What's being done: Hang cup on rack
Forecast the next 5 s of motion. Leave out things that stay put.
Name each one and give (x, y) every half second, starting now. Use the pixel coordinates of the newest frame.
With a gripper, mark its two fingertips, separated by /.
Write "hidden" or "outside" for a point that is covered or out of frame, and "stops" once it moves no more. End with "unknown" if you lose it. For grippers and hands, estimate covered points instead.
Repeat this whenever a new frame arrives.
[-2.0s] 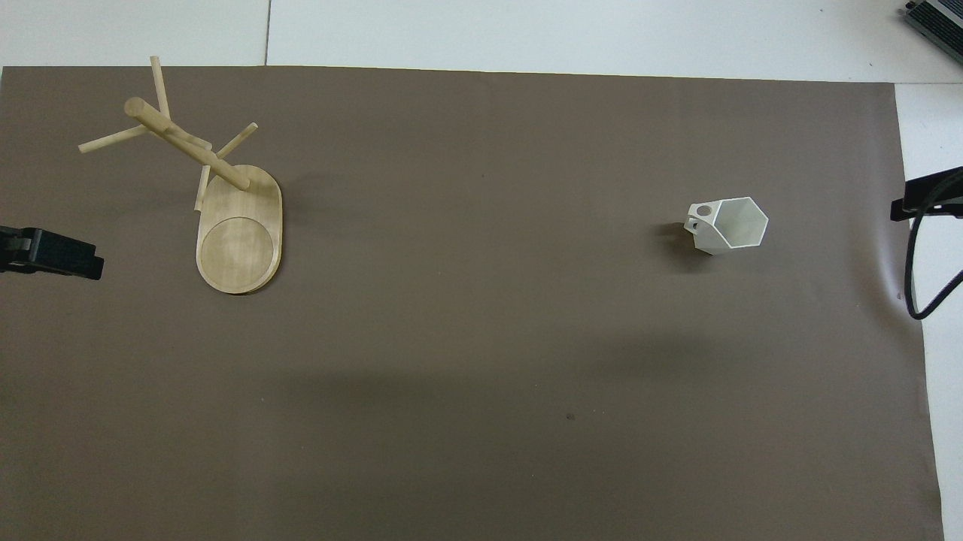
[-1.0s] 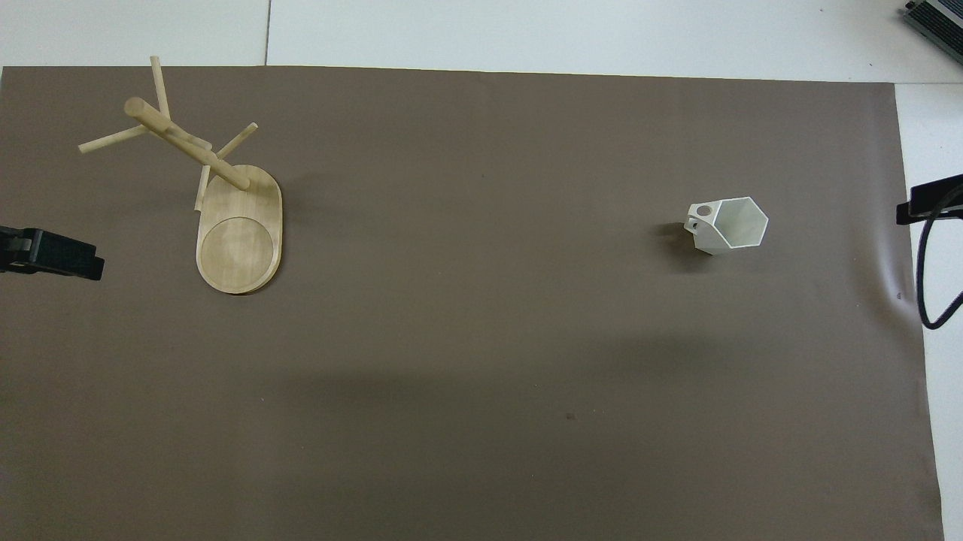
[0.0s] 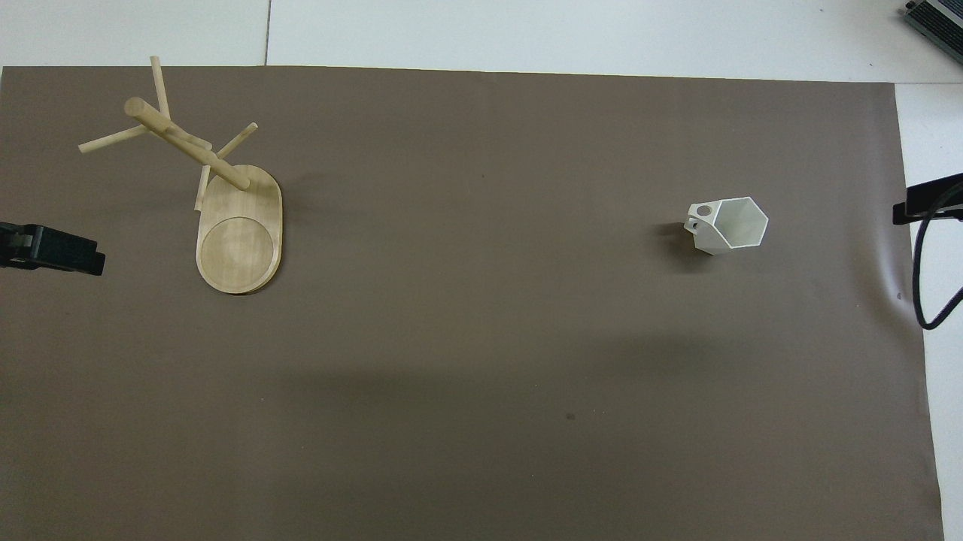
white hexagonal cup: (728, 225) (728, 225) (728, 225) (728, 225) (728, 225) (728, 225) (728, 225) (728, 224) (729, 217) (728, 208) (722, 205)
robot's left gripper: (91, 266)/(1, 260) (94, 264)/(5, 257) (98, 269)/(9, 263) (97, 271)/(9, 264) (96, 271)/(8, 265) (99, 272)/(10, 266) (102, 278)/(14, 272) (104, 280)/(16, 273) (104, 281)/(16, 274) stops
robot's right gripper: outside/(900, 215) outside/(895, 214) outside/(884, 198) (905, 211)/(835, 210) (834, 220)/(774, 219) (805, 218)/(749, 215) (792, 224)/(738, 218) (774, 226)/(733, 216) (752, 222)/(746, 221) (752, 221)/(747, 220) (727, 209)/(723, 208)

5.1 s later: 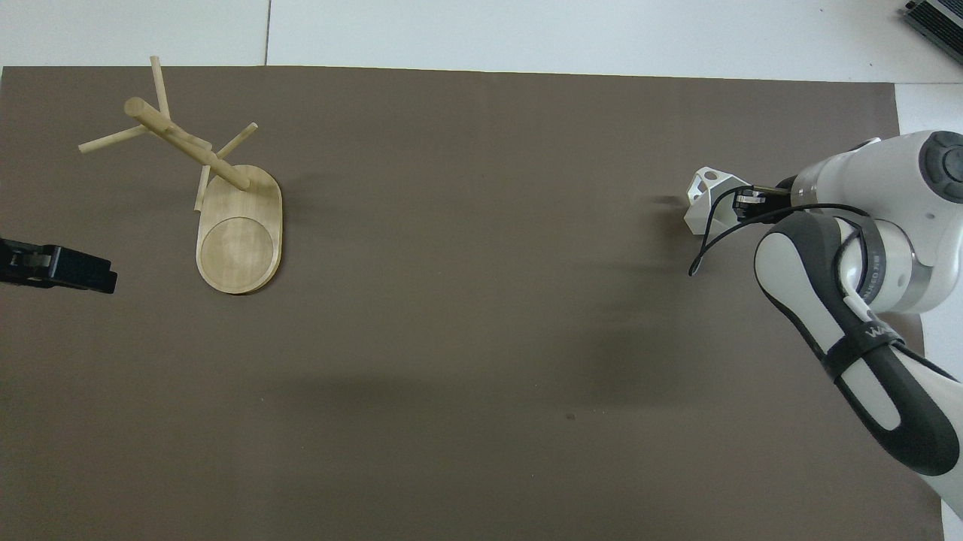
white hexagonal cup: (721, 204) (648, 172) (529, 117) (413, 151) (348, 215) (340, 240) (336, 239) (324, 236) stops
robot's left gripper: (103, 288)/(16, 282) (107, 291)/(21, 286) (151, 277)/(74, 299) (214, 222)/(161, 286) (225, 184)/(202, 268) (242, 201)/(222, 287) (247, 238)/(226, 330) (283, 242)/(273, 334) (278, 229)/(273, 322) (275, 216)/(274, 310) (269, 199)/(274, 292)
robot's right gripper: (719, 204)/(714, 203) (627, 154)/(622, 153) (555, 127)/(551, 126) (445, 148)/(441, 149) (381, 201)/(378, 205) (371, 217)/(368, 223) (369, 212)/(366, 218) (360, 211)/(356, 216) stops

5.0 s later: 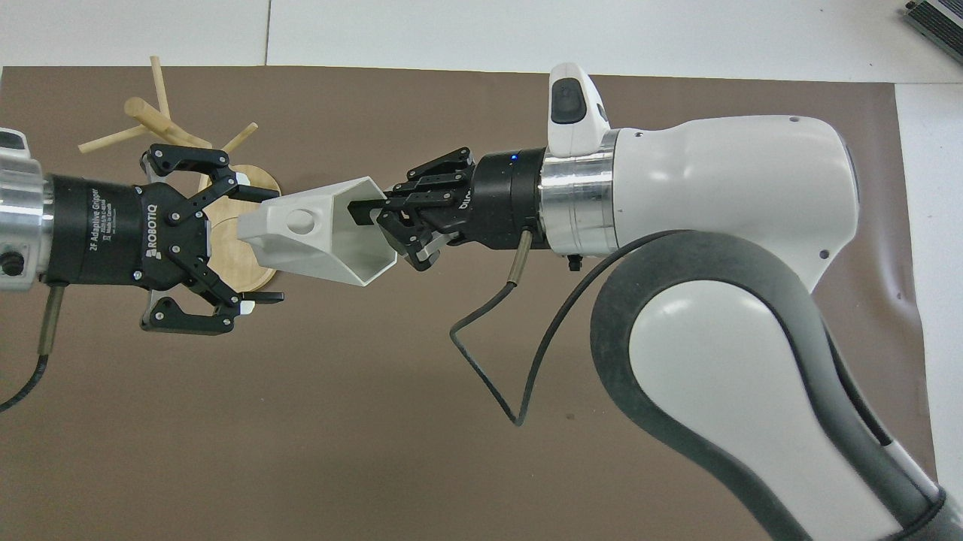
white hexagonal cup: (319, 233) (316, 237) (316, 238) (315, 242) (311, 239) (291, 227) (265, 180) (241, 151) (243, 142) (265, 149) (256, 143)
robot's left gripper: (269, 199)/(274, 292) (288, 205)/(292, 297) (295, 211)/(299, 301) (294, 217)/(299, 282) (291, 216)/(296, 282) (267, 207)/(275, 271) (241, 182)/(263, 237) (217, 164)/(251, 203) (235, 174)/(270, 200) (245, 175)/(280, 193) (240, 173)/(276, 187)
robot's right gripper: (358, 207)/(355, 212) (355, 213)/(351, 218) (354, 214)/(351, 219) (353, 218)/(349, 223) (352, 218)/(348, 223) (368, 203)/(329, 245) (387, 191)/(337, 248) (483, 151)/(431, 195) (615, 109)/(561, 144) (715, 128)/(657, 154) (798, 162)/(736, 186)

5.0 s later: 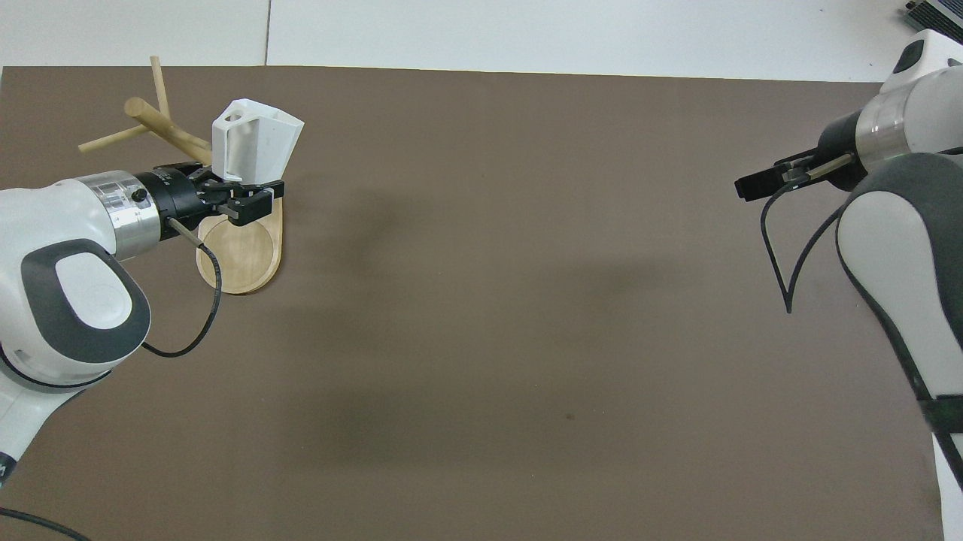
white hexagonal cup: (256, 143) (244, 140) (238, 139) (228, 142) (219, 146) stops
robot's left gripper: (240, 173)/(276, 187) (229, 170)/(265, 183) (220, 171)/(256, 183) (212, 178)/(247, 186) (209, 181)/(244, 187) (209, 182)/(244, 187) (210, 183)/(244, 187) (210, 183)/(244, 188) (210, 183)/(245, 188) (208, 183)/(247, 189) (204, 186)/(252, 193)
robot's right gripper: (797, 162)/(735, 185) (825, 199)/(760, 218) (858, 217)/(787, 224) (925, 223)/(850, 222) outside/(901, 218) outside/(915, 218) outside/(922, 219) outside/(930, 220) outside/(929, 220) outside/(921, 220) outside/(921, 220)

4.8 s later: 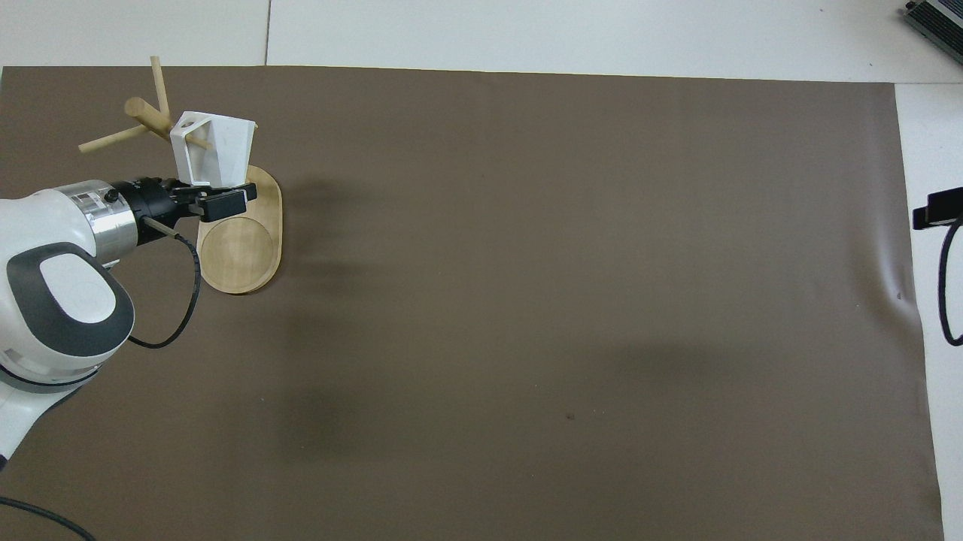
robot's left gripper: (201, 184)/(249, 191) (204, 189)/(252, 199) (182, 202)/(231, 221) (154, 195)/(201, 241) (173, 196)/(182, 267) (163, 210)/(128, 274) (153, 222)/(88, 258) (113, 228)/(32, 236) (70, 231)/outside (61, 255)/outside (55, 257)/outside
robot's right gripper: outside/(921, 220) outside/(920, 220) outside/(917, 220) outside/(904, 220) stops

